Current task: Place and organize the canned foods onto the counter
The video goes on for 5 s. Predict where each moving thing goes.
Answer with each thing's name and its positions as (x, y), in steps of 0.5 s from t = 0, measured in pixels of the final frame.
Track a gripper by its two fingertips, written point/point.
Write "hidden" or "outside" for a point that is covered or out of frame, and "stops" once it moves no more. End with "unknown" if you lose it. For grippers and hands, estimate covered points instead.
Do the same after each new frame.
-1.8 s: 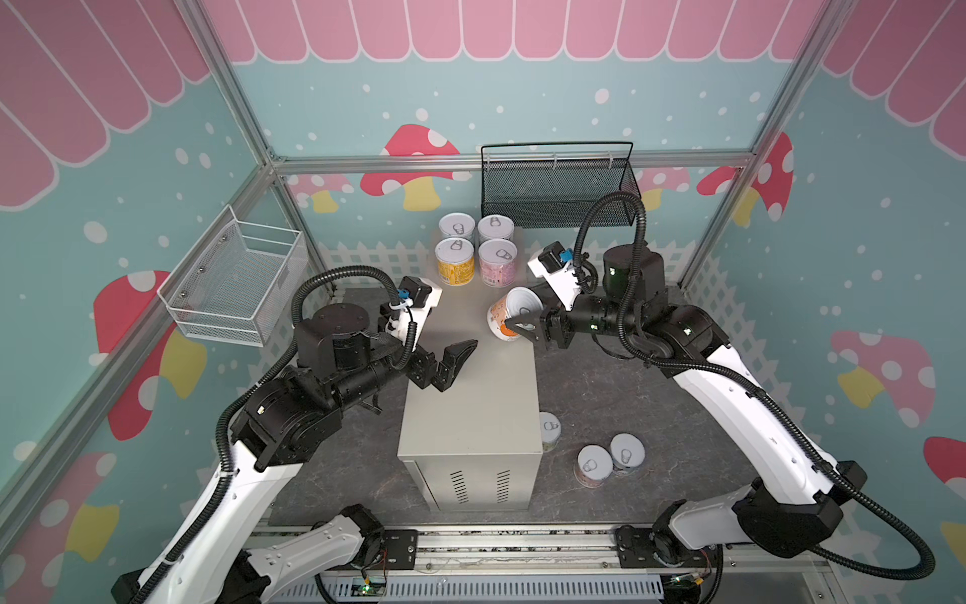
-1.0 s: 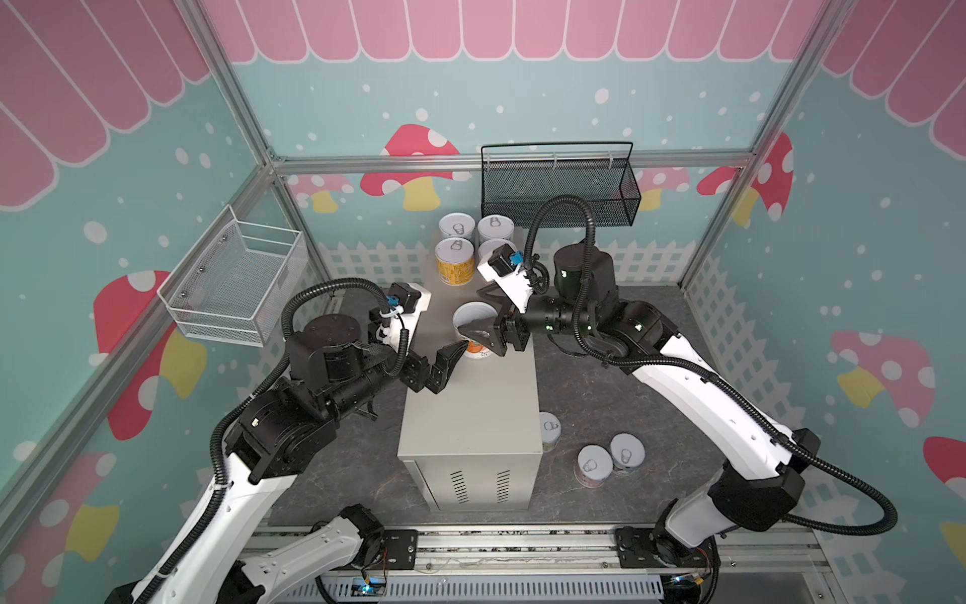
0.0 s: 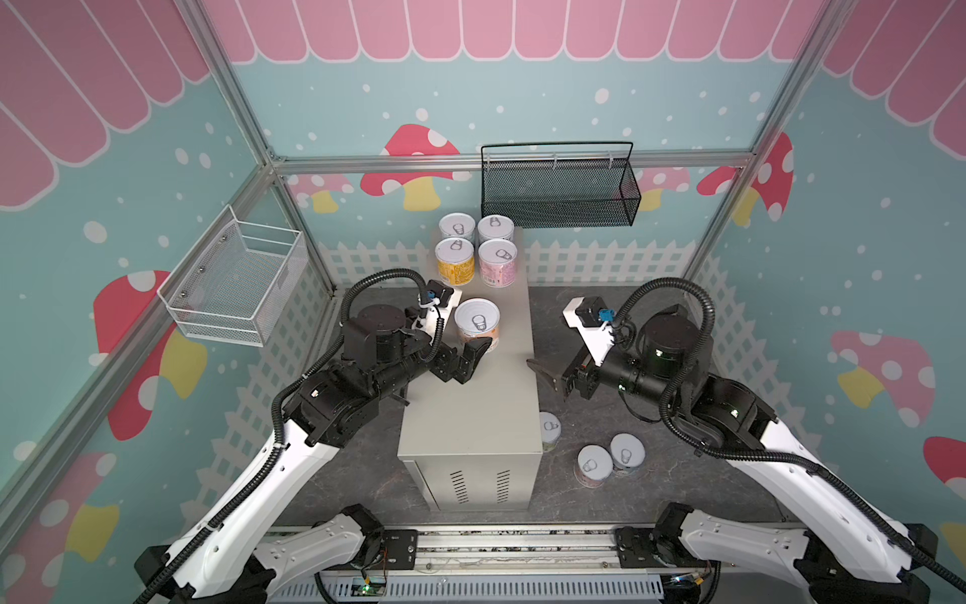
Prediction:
orange-label can: (477, 326) (474, 319) (464, 309) (454, 300) (452, 294) stops
robot's left gripper: (450, 314)/(489, 340) (452, 311)/(489, 334) (438, 302)/(473, 319) (432, 297)/(465, 311) (438, 294)/(467, 308) (438, 291)/(467, 304) (435, 289)/(467, 303) (428, 294)/(467, 312) (399, 314)/(444, 327) (392, 304)/(437, 310) (387, 299)/(433, 301)
robot's right gripper: (523, 361)/(553, 326) (518, 383)/(544, 346) (514, 381)/(539, 342) (506, 372)/(530, 333) (504, 370)/(529, 331) (504, 370)/(528, 332) (503, 372)/(527, 334) (506, 369)/(530, 332) (515, 337)/(548, 307) (520, 336)/(554, 308) (520, 340)/(554, 312)

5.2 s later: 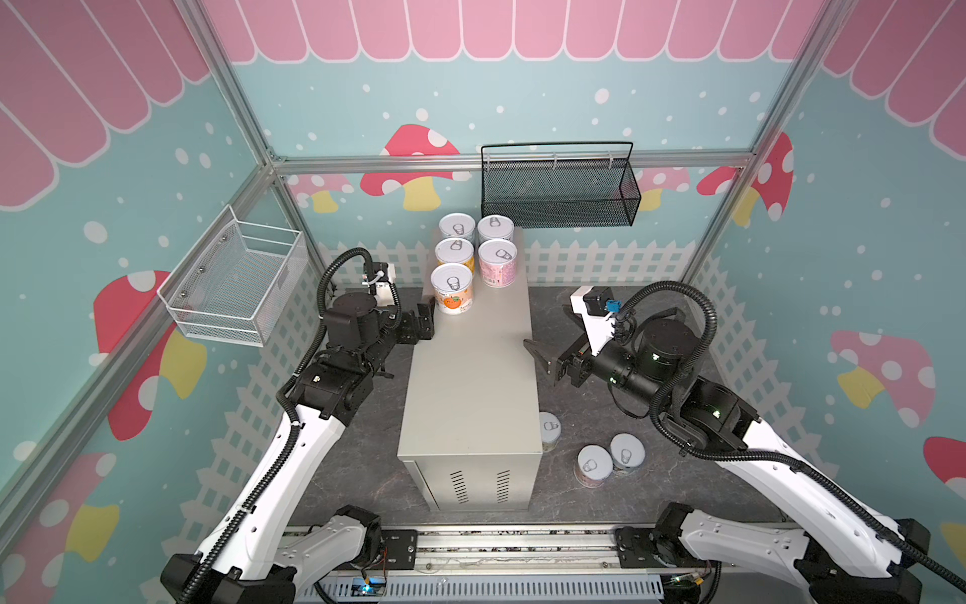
robot's left gripper: (387, 298)/(433, 301) (386, 298)/(432, 300) (391, 305)/(438, 313) (473, 354)/(505, 391) (497, 368)/(525, 411) (495, 366)/(523, 409) (489, 363)/(519, 406) stops
robot's right gripper: (521, 342)/(555, 314) (522, 343)/(556, 317) (548, 328)/(592, 324) (584, 372)/(625, 380) (607, 408)/(643, 435) (628, 417)/(652, 456) (610, 420)/(635, 456) (608, 414)/(631, 448) (620, 421)/(646, 456) (608, 425)/(634, 457) (606, 418)/(630, 446)

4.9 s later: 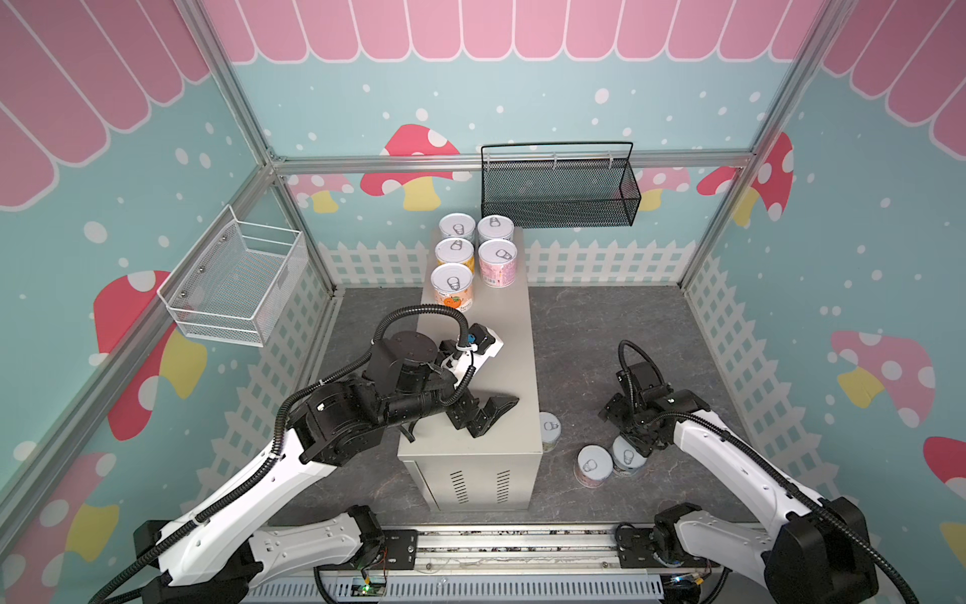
teal-label can: (625, 453) (625, 453) (620, 445) (603, 406) (588, 346) (568, 336) (548, 333) (528, 327) (514, 319) stops
robot's left gripper: (484, 358)/(516, 400) (484, 358)/(516, 400) (481, 358)/(513, 400) (479, 357)/(512, 398) (477, 355)/(510, 396) (462, 343)/(498, 381) (430, 321)/(474, 353) (412, 311)/(459, 338) (446, 332)/(481, 369) (454, 339)/(487, 377) (457, 340)/(489, 378)
robot's right gripper: (604, 416)/(627, 444) (615, 439)/(643, 468) (606, 437)/(632, 462) (592, 401)/(618, 415) (578, 343)/(606, 345) (566, 324)/(587, 308) (554, 329)/(568, 310) (513, 333)/(527, 310) (494, 320)/(509, 299) (487, 325)/(508, 301) (496, 331)/(515, 310)

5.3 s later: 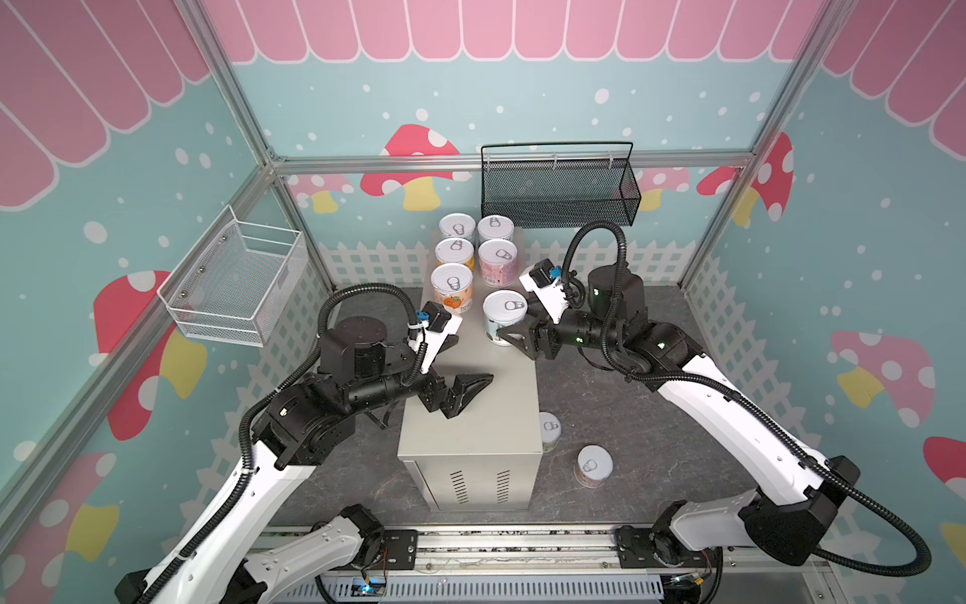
teal-label can: (506, 316) (503, 307) (501, 296) stops
robot's left gripper: (459, 341)/(491, 378) (460, 339)/(492, 375) (457, 337)/(490, 373) (453, 337)/(487, 373) (451, 339)/(485, 376) (451, 339)/(484, 376) (451, 341)/(485, 377) (449, 343)/(483, 379) (483, 351)/(514, 390) (553, 387)/(579, 438) (578, 400)/(606, 452)
robot's right gripper: (496, 331)/(513, 311) (494, 320)/(513, 302) (491, 309)/(512, 292) (489, 304)/(511, 288) (487, 309)/(511, 291) (496, 317)/(527, 296) (523, 317)/(559, 301) (540, 300)/(578, 292) (581, 340)/(620, 341) (586, 407)/(623, 412) (575, 431)/(611, 438)

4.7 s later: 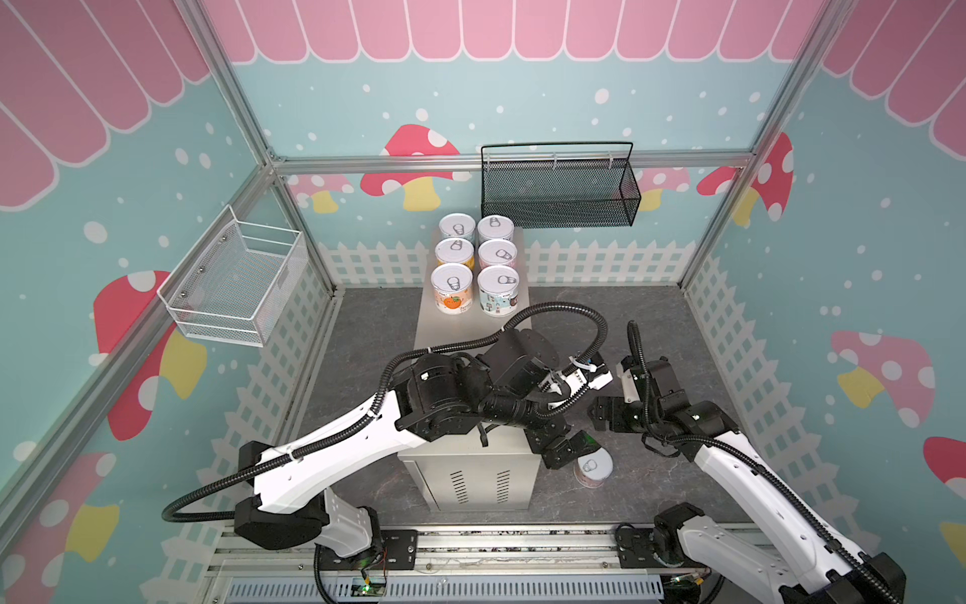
pink-label can: (593, 467) (593, 467) (593, 467) hidden hidden (573, 371) (556, 336) (523, 341) (493, 350) (478, 359) (477, 359)
robot's left gripper: (569, 394)/(596, 447) (577, 397)/(605, 450) (570, 393)/(598, 446) (566, 384)/(595, 438) (545, 367)/(577, 422) (479, 339)/(517, 385) (432, 336)/(472, 381) (429, 341)/(469, 385) (429, 341)/(469, 383) (432, 341)/(472, 382) (439, 343)/(478, 385)
robot's right gripper: (586, 410)/(623, 417) (567, 444)/(603, 449) (570, 461)/(606, 469) (573, 471)/(602, 477) (568, 439)/(597, 443) (556, 378)/(586, 371) (546, 352)/(574, 334) (510, 362)/(528, 336) (485, 373)/(499, 342) (471, 385)/(484, 349) (485, 387)/(499, 343)

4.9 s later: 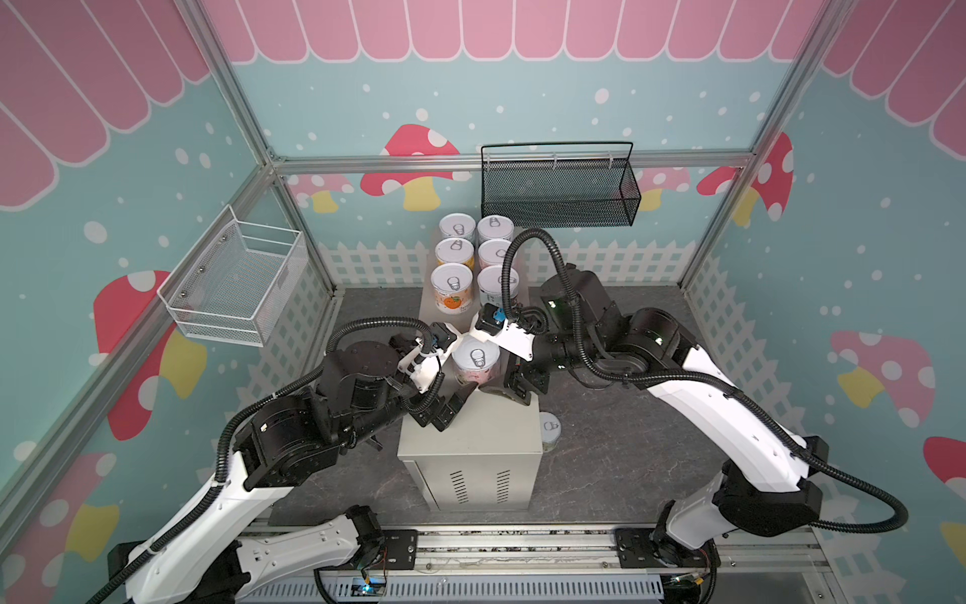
pink-label can: (477, 359) (477, 359) (466, 344) (456, 333) (453, 327) (451, 324) stops
robot's left gripper: (435, 343)/(475, 384) (453, 342)/(491, 382) (449, 334)/(485, 364) (435, 329)/(469, 353) (434, 326)/(467, 348) (433, 324)/(464, 344) (433, 322)/(465, 341) (433, 319)/(465, 338) (433, 318)/(465, 336) (427, 317)/(469, 341) (390, 343)/(437, 361)
robot's right gripper: (475, 386)/(490, 346) (509, 389)/(531, 341) (505, 392)/(527, 346) (494, 384)/(518, 341) (496, 384)/(520, 342) (495, 384)/(519, 342) (493, 387)/(516, 346) (495, 390)/(517, 348) (494, 390)/(516, 349) (494, 388)/(517, 347) (494, 338)/(529, 307)

